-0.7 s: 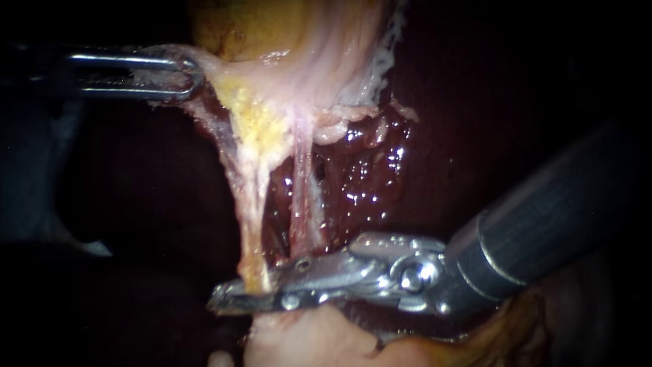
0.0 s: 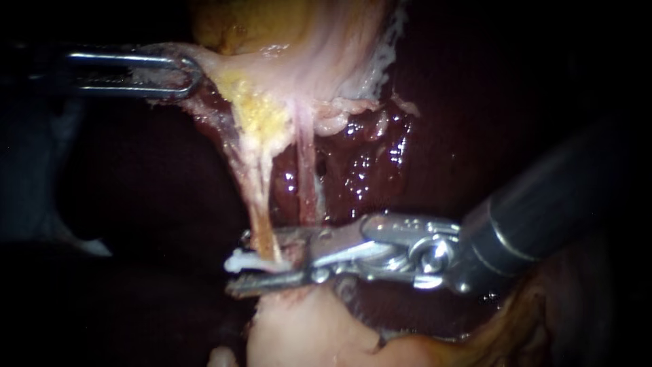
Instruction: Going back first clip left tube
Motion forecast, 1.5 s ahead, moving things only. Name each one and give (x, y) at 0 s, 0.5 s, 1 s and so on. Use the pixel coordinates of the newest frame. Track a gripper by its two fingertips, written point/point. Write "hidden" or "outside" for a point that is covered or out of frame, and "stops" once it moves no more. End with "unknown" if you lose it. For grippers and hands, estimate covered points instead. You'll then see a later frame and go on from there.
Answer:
gallbladder with two attached tubes: (286, 82) (286, 83) (291, 85) (300, 88)
left gripper: (203, 76)/(197, 70) (201, 78)/(195, 72) (212, 83)/(206, 76) (235, 91)/(228, 83)
right gripper: (248, 238)/(227, 288) (328, 201)/(316, 262) (378, 179)/(372, 246) (383, 178)/(378, 247)

